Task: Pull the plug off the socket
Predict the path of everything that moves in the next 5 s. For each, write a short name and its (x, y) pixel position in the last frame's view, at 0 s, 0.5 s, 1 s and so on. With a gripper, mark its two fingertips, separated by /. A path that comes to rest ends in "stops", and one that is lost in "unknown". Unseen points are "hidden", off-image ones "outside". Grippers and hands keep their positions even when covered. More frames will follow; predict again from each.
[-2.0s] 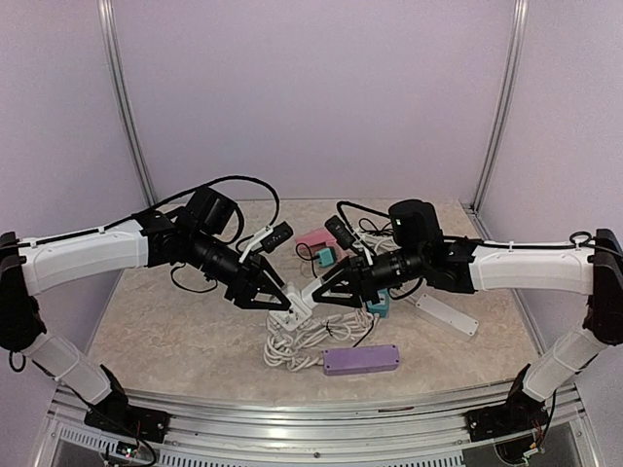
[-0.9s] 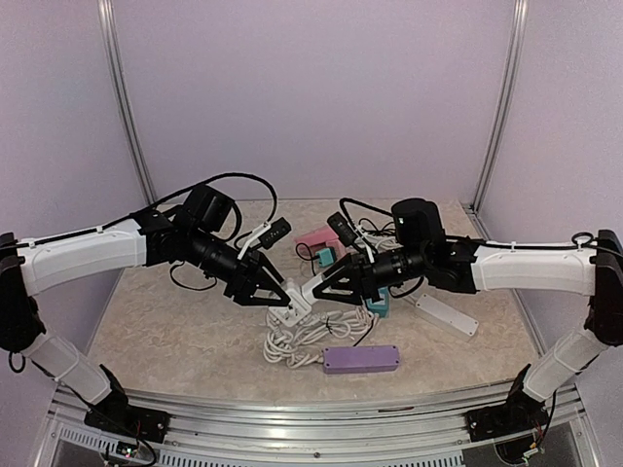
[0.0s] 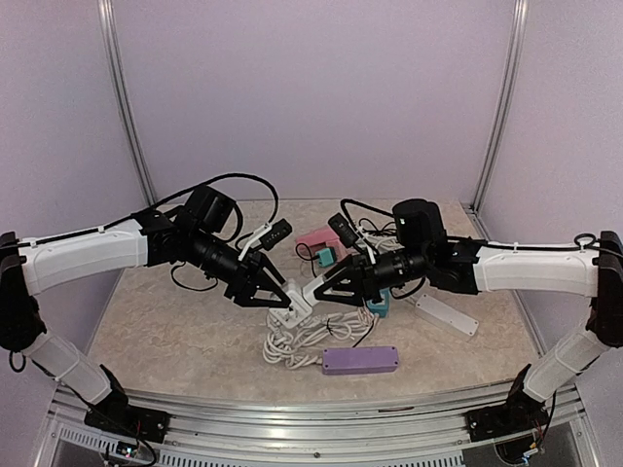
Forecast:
white cube socket: (291, 306) (288, 308) (280, 299) (254, 260) (239, 244) (242, 249) (246, 253) (246, 257) stops
white charger plug: (314, 289) (317, 287) (321, 280) (330, 256) (321, 241) (293, 227) (279, 243) hidden hidden hidden (231, 312)
purple power strip: (360, 360) (359, 362) (352, 359) (328, 343) (317, 339) (318, 345) (320, 348) stops
teal power strip: (378, 298) (378, 298) (374, 294) (362, 281) (358, 277) (357, 280) (356, 284) (354, 289) stops
white coiled cord of purple strip: (285, 346) (283, 348) (276, 340) (256, 304) (245, 291) (245, 297) (246, 300) stops
white bundled cord of teal strip: (332, 327) (331, 328) (326, 319) (305, 278) (295, 266) (299, 274) (300, 278) (299, 282) stops
robot's left gripper: (288, 289)/(288, 303) (288, 292)/(289, 306) (280, 292)/(284, 305) (249, 251)/(253, 257) (235, 232)/(233, 236) (238, 235)/(232, 240) (243, 239)/(240, 245) (243, 243)/(241, 249) (244, 245)/(242, 250) stops
robot's right gripper: (317, 293)/(319, 284) (323, 291)/(323, 284) (321, 290)/(322, 282) (330, 255)/(338, 247) (315, 240)/(328, 235) (287, 216)/(300, 211) (265, 245)/(275, 240) (250, 268)/(259, 263) (243, 274)/(261, 263) (250, 243)/(273, 229) (305, 206)/(334, 195)

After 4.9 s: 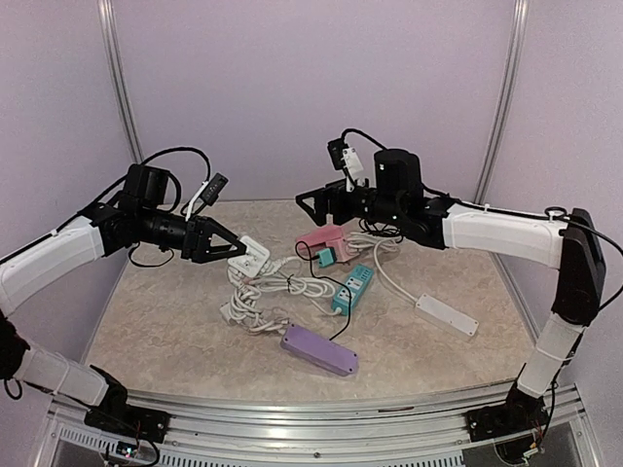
purple power strip: (319, 350) (320, 350) (320, 350) (324, 351) (327, 352) (329, 351) (330, 350) (332, 350) (333, 350) (323, 344) (323, 343)
white coiled cord of purple strip: (248, 304) (251, 305) (253, 306) (255, 308) (257, 309) (259, 306) (260, 304) (261, 304) (262, 304) (256, 293) (255, 295)
white bundled cord of teal strip: (295, 283) (295, 285) (295, 286) (297, 286) (299, 285) (300, 279) (302, 274) (302, 273) (303, 272) (319, 272) (327, 270)
robot's left gripper: (243, 244)/(245, 249) (243, 249)/(250, 249) (248, 252)/(254, 254) (249, 251)/(254, 255) (251, 252)/(255, 257) (251, 250)/(255, 255) (250, 247)/(254, 252) (250, 245)/(252, 250) (250, 245)/(252, 249) (242, 237)/(245, 241) (243, 240)/(247, 244)
robot's right gripper: (297, 200)/(326, 189) (293, 263)/(320, 245) (282, 265)/(303, 264) (290, 264)/(305, 271) (286, 264)/(297, 272) (288, 258)/(290, 260) (291, 256)/(293, 259) (292, 254)/(294, 257) (294, 254)/(296, 256) (310, 258)/(313, 261) (316, 259)/(319, 261)

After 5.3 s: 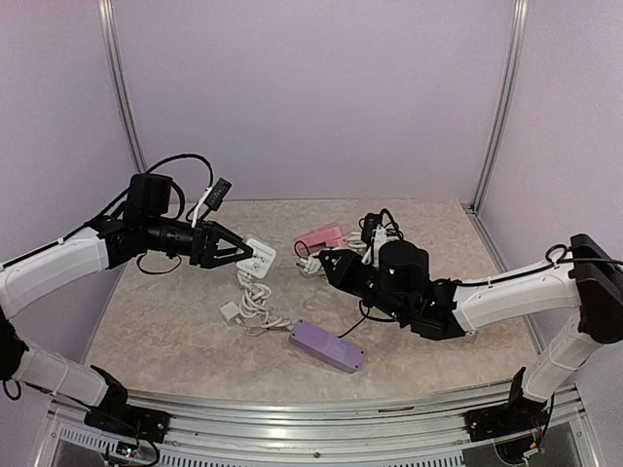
white cube socket: (256, 258) (258, 262) (260, 265) (260, 265) (258, 259) (254, 244) (251, 233) (252, 238) (253, 241) stops
teal power strip: hidden hidden (347, 280) hidden hidden hidden (349, 277) hidden hidden hidden (359, 268)
white coiled cord of purple strip: (256, 301) (259, 308) (262, 313) (262, 313) (262, 309) (262, 297) (263, 288) (262, 290) stops
white bundled cord of teal strip: (328, 269) hidden hidden hidden (302, 290) (290, 294) (279, 297) (272, 293) (270, 292) stops
robot's left gripper: (249, 246)/(251, 252) (253, 250)/(252, 258) (255, 251)/(253, 260) (255, 252)/(252, 261) (254, 250)/(253, 260) (248, 240)/(248, 246) (244, 226)/(247, 224) (245, 235)/(248, 232) stops
robot's right gripper: (321, 255)/(325, 257) (308, 229)/(314, 230) (264, 262)/(269, 262) (244, 279)/(248, 278) (245, 270)/(266, 269) (271, 245)/(297, 242) (302, 267)/(327, 252) (259, 293)/(279, 272) (247, 281)/(258, 269) (245, 280)/(251, 274) (244, 283)/(253, 274)

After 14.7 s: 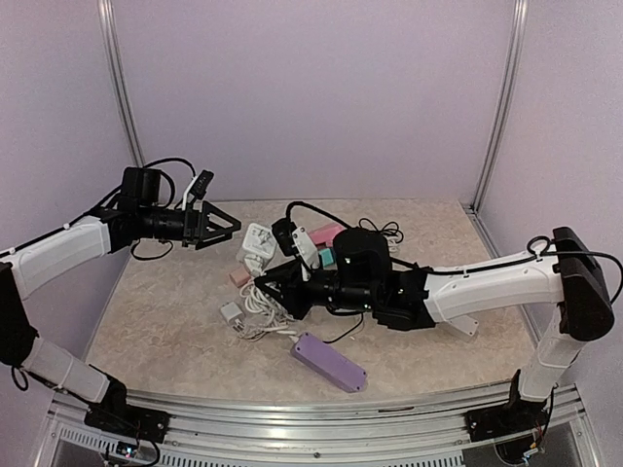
white cube socket: (259, 241) (281, 222) (278, 244) (277, 246) (276, 248) (276, 247) (276, 248) (276, 249) (276, 251) stops
purple power strip: (329, 362) (320, 360) (340, 371) (343, 372) (345, 372) stops
white coiled cord of purple strip: (268, 297) (283, 280) (291, 299) (293, 302) stops
robot's left gripper: (232, 235)/(240, 226) (235, 226)/(243, 224) (247, 229)/(256, 240) (257, 240)/(263, 253) (262, 248)/(268, 261) (265, 254)/(270, 268) (265, 257)/(269, 268) (266, 257)/(271, 270) (266, 257)/(271, 271) (267, 258)/(271, 270) (266, 262)/(272, 272)
robot's right gripper: (257, 281)/(261, 277) (280, 252)/(282, 251) (287, 268)/(288, 267) (287, 274)/(287, 273) (288, 276)/(288, 275) (288, 274)/(288, 273) (288, 274)/(288, 273) (287, 275)/(287, 274) stops

